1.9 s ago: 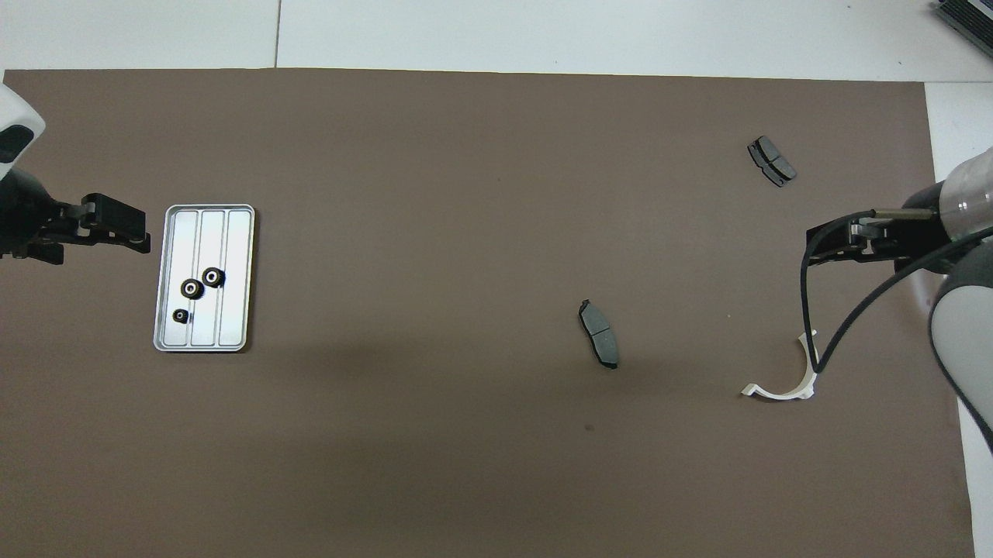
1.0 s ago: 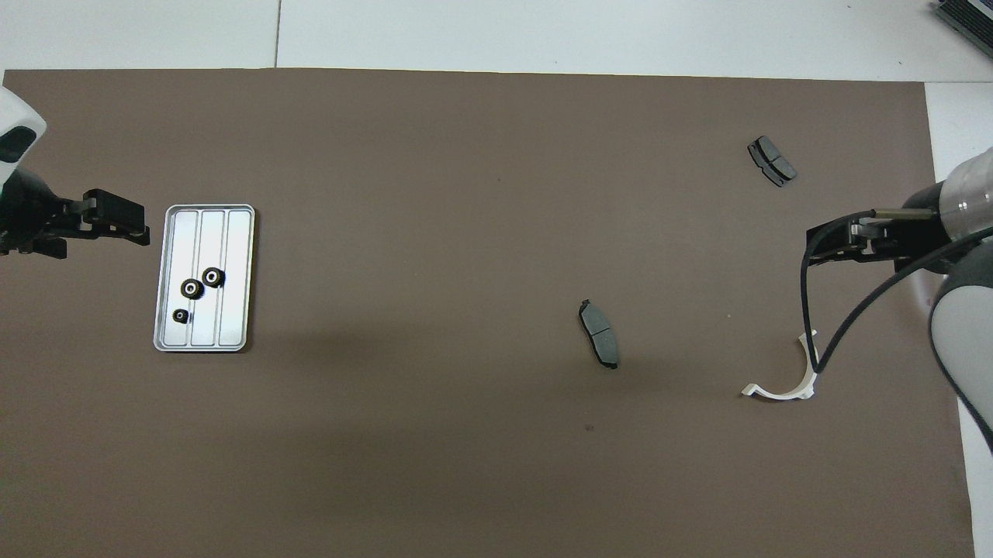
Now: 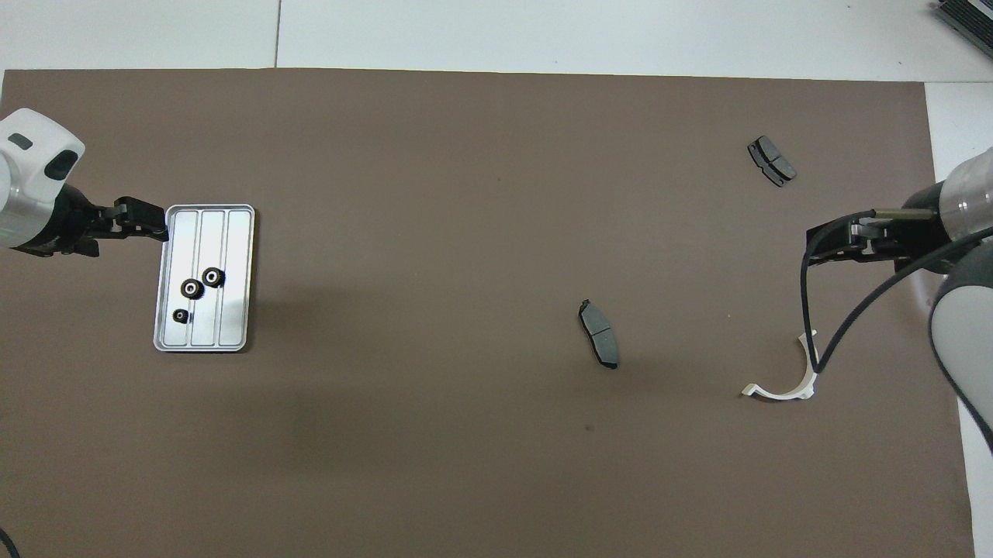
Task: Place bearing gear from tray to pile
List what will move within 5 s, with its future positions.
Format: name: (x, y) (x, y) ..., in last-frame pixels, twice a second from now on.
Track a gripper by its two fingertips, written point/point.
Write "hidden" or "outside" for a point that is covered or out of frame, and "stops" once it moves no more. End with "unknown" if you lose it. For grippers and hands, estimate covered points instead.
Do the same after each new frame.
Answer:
black bearing gear: (213, 277) (213, 277) (213, 277) (213, 277) (213, 277) (213, 277) (213, 277) (213, 277) (213, 277) (206, 262) (231, 242)
robot's left gripper: (160, 232)/(93, 246) (191, 251)/(131, 264) (214, 263)/(164, 274) (228, 266)/(186, 274) (225, 273)/(185, 270) (220, 276)/(189, 269) (222, 279)/(194, 271) (216, 277)/(197, 272) (216, 277)/(197, 272) (212, 263)/(193, 259) (235, 244)/(214, 243)

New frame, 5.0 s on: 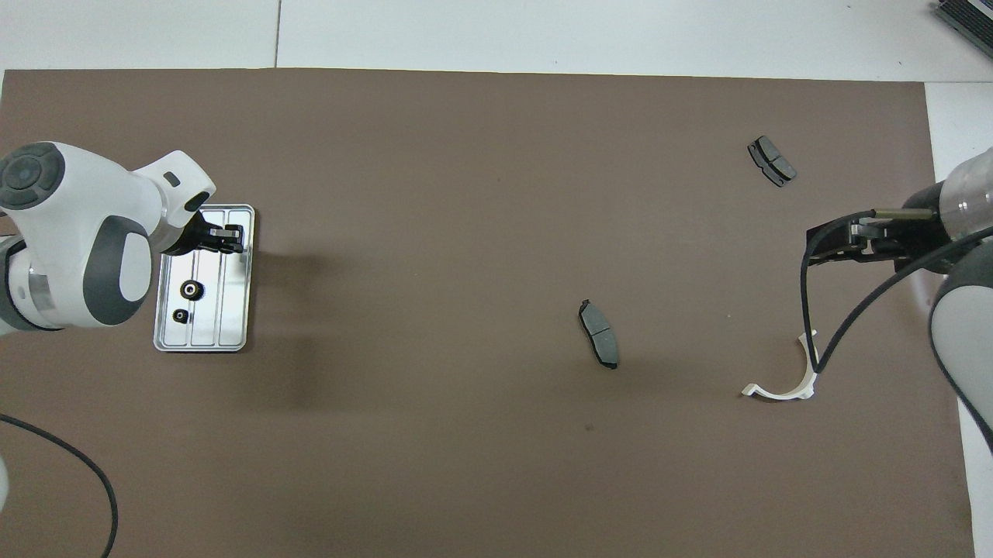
black bearing gear: (231, 242) (321, 249) (412, 266) (453, 283) (447, 293) (439, 298) (439, 298) hidden hidden hidden hidden
robot's left gripper: (235, 244)/(214, 243) (316, 254)/(296, 257) (403, 274)/(383, 280) (444, 291)/(423, 296) (451, 286)/(413, 300) (382, 265)/(344, 280) (282, 269)/(241, 274) (208, 273)/(171, 269) (194, 270)/(160, 263) (196, 273)/(164, 266) (197, 278)/(166, 271)
robot's right gripper: (895, 262)/(813, 256) (895, 262)/(813, 256) (894, 262)/(811, 257) (886, 251)/(803, 246) (816, 237)/(739, 237) (687, 238)/(618, 236) (577, 252)/(514, 248) (503, 271)/(446, 267) (471, 279)/(417, 276) (462, 289)/(417, 287) (459, 295)/(422, 294)

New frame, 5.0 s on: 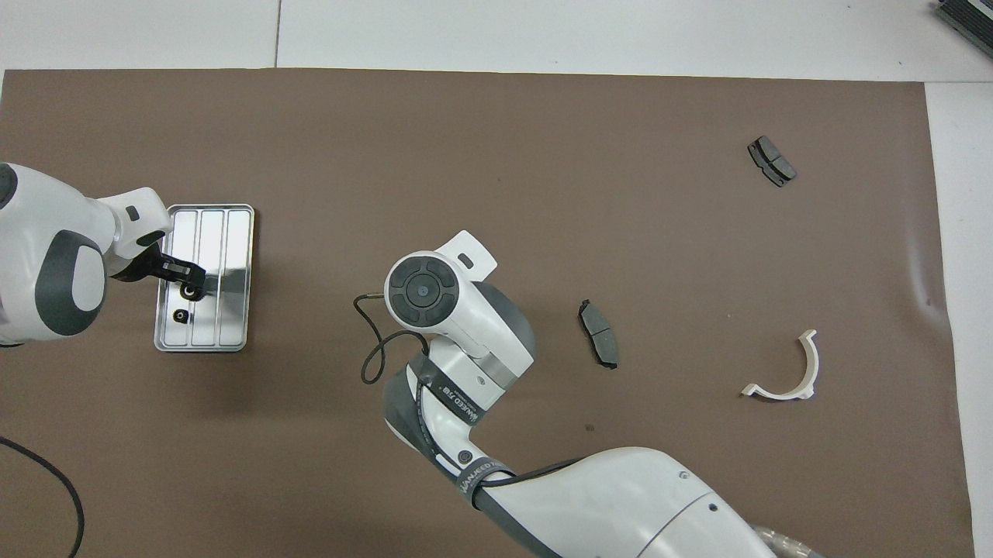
black bearing gear: (191, 288) (188, 289) (186, 290) (185, 281) (209, 269) (288, 272) (392, 286) (449, 298) (461, 301) stops
robot's left gripper: (197, 278)/(166, 271) (195, 282)/(172, 277) (194, 282)/(176, 278) (195, 277)/(177, 273) (206, 258)/(187, 256) (298, 262)/(279, 264) (403, 275)/(384, 281) (461, 286)/(442, 293) (470, 291)/(436, 307) (388, 273)/(352, 289) (274, 276)/(235, 283)
robot's right gripper: (459, 295)/(422, 294) (455, 294)/(427, 294) (453, 293)/(434, 293) (498, 251)/(477, 248) (615, 252)/(594, 247) (676, 289)/(656, 285) (679, 315)/(659, 311) (698, 313)/(651, 303) (710, 273)/(653, 260) (648, 259)/(591, 250) (560, 253)/(504, 246)

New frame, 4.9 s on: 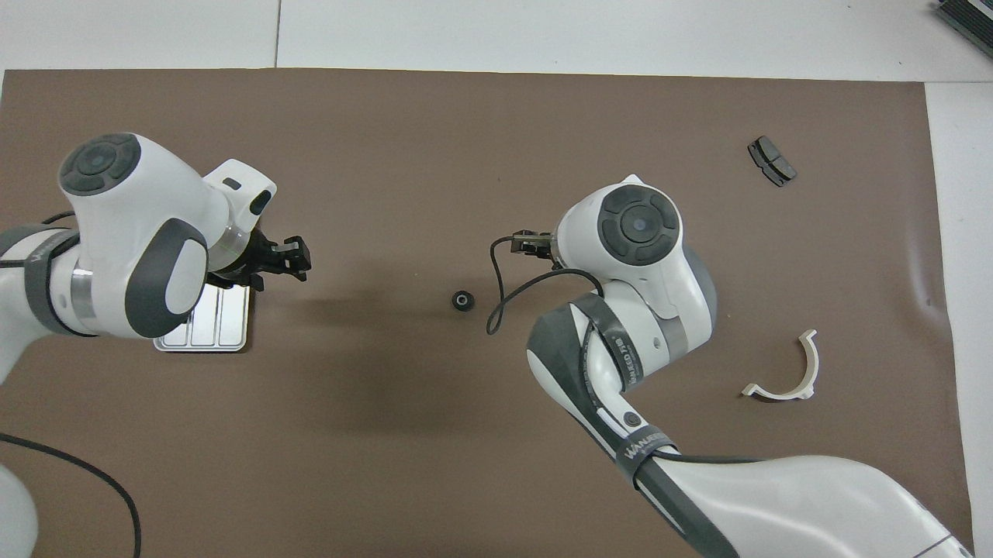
black bearing gear: (461, 301) (461, 301) hidden hidden hidden hidden hidden hidden (757, 254) stops
small black bearing gear: hidden (180, 316) (180, 316) (180, 316) (180, 316) (180, 316) (180, 316) (180, 316) (175, 304) (200, 282) (281, 275)
robot's left gripper: (301, 272)/(262, 282) (212, 287)/(174, 289) (196, 295)/(160, 295) (193, 305)/(160, 305) (192, 308)/(162, 309) (191, 310)/(165, 311) (193, 313)/(171, 314) (188, 313)/(174, 313) (185, 303)/(171, 304) (191, 277)/(175, 279) (286, 280)/(270, 284)
robot's right gripper: (589, 255)/(532, 248) (511, 272)/(457, 267) (487, 291)/(439, 288) (479, 299)/(444, 297) (472, 296)/(452, 295) (549, 254)/(528, 253) (677, 255)/(657, 254) (764, 268)/(744, 267) (769, 257)/(749, 256) (787, 236)/(734, 233) (815, 225)/(753, 225)

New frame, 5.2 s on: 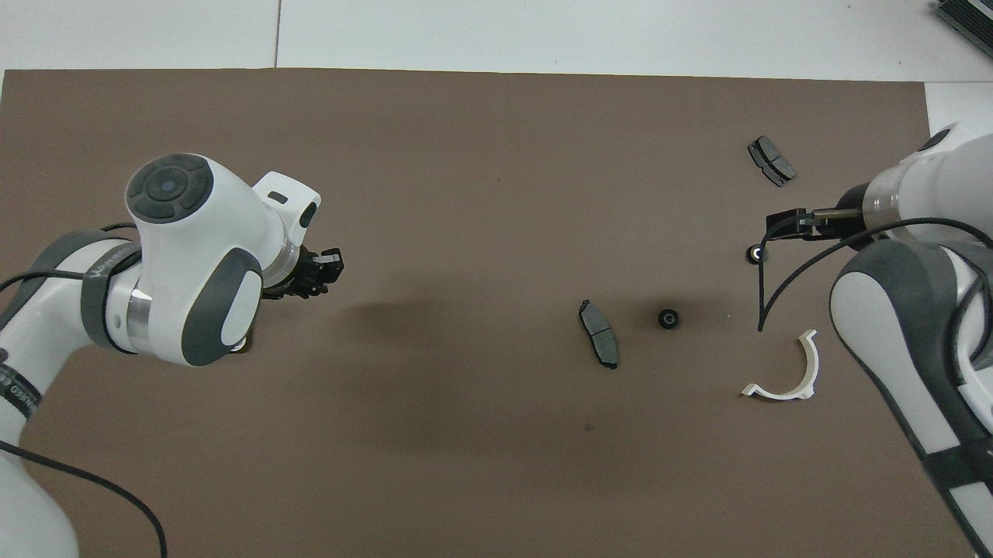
small black bearing gear: (326, 276) hidden hidden (461, 310) (461, 310) (461, 310) (461, 310) hidden hidden hidden hidden
robot's left gripper: (322, 284)/(307, 289) (430, 288)/(417, 295) (477, 296)/(452, 309) (447, 277)/(407, 300) (296, 266)/(247, 284) (211, 258)/(157, 270) (152, 211)/(83, 230) (132, 194)/(59, 214) (135, 200)/(61, 219) (132, 213)/(56, 230) (132, 220)/(55, 228)
robot's right gripper: (839, 233)/(773, 233) (881, 246)/(806, 245) (868, 256)/(794, 256) (809, 251)/(736, 252) (674, 245)/(609, 241) (556, 268)/(496, 263) (501, 275)/(447, 272) (487, 293)/(443, 293) (478, 305)/(444, 305) (471, 307)/(455, 307) (475, 297)/(461, 297)

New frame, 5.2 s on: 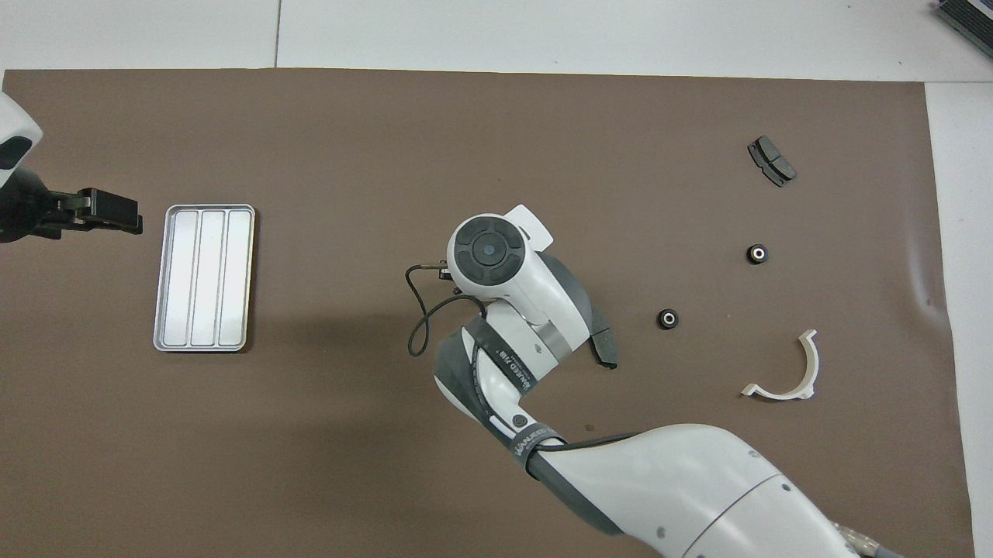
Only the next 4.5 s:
robot's right gripper: (495, 275)/(482, 274) (588, 218)/(574, 217) (676, 210)/(663, 209) (700, 192)/(673, 190) (741, 182)/(685, 177) (831, 210)/(758, 201) (890, 253)/(806, 245) (929, 270)/(844, 262) stops

